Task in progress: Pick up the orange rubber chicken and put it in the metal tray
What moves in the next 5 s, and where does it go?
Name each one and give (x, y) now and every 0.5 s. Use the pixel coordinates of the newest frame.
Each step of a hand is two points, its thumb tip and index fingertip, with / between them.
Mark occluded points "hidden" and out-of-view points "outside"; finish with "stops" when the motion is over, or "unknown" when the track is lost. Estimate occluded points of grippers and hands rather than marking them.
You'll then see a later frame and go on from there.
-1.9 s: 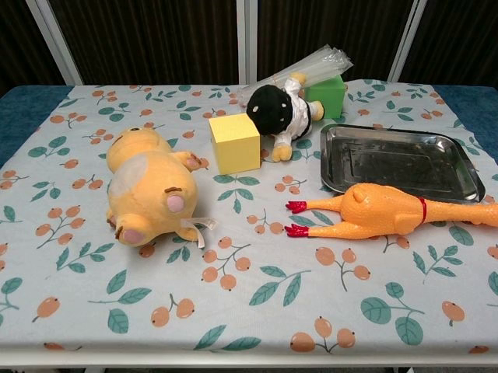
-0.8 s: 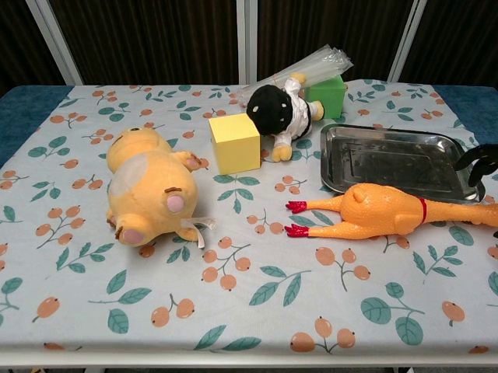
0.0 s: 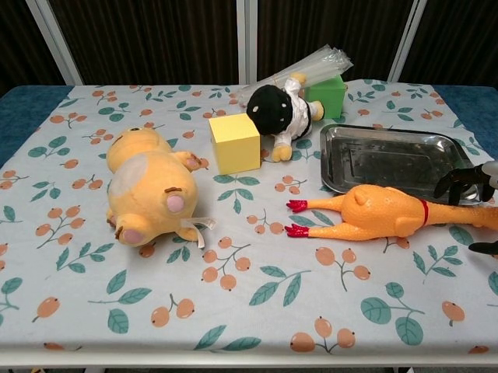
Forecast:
orange rubber chicken: (396, 214) (395, 214) (396, 217) (397, 183) (372, 96) (302, 28) (236, 0) (213, 3) (204, 8) stops
left robot hand: outside outside outside outside outside outside (124, 10)/(150, 9) (149, 10)/(174, 16) (168, 22)/(185, 16) (172, 31)/(183, 19) (172, 31)/(180, 21)
right robot hand: (469, 247)/(435, 196) (455, 244)/(429, 200) (444, 234)/(430, 205) (447, 188)/(439, 166) (425, 92)/(427, 67) outside outside outside outside outside outside

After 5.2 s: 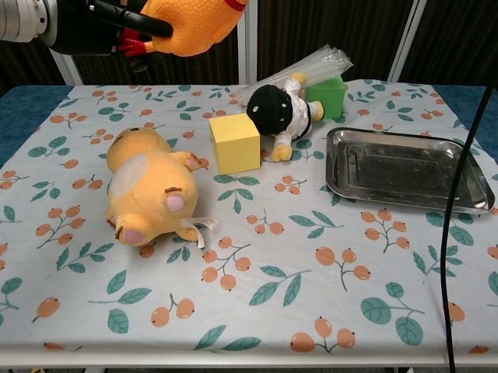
orange rubber chicken: (205, 11) (199, 8) (192, 15) (183, 21) (177, 18) (180, 15) (225, 12) (339, 34) (410, 106) (400, 139) (405, 150)
left robot hand: (171, 31)/(179, 22) (158, 35)/(171, 16) (146, 39)/(163, 12) (154, 39)/(168, 14) (159, 37)/(168, 17) (154, 34)/(162, 15) (134, 54)/(148, 10) (104, 74)/(129, 19) (92, 77)/(113, 22) (95, 79)/(113, 25) (93, 84)/(113, 29)
right robot hand: outside outside outside outside outside outside outside (403, 24)/(413, 17) (469, 112)/(472, 92) (448, 149)/(450, 131) (451, 163)/(450, 144)

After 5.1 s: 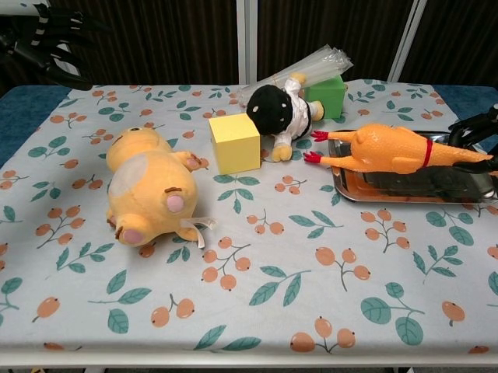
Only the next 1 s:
orange rubber chicken: (407, 152) (412, 157) (412, 162)
left robot hand: (92, 85)/(113, 30) (78, 85)/(99, 29) outside
right robot hand: (453, 165)/(451, 145) (481, 153)/(462, 95) outside

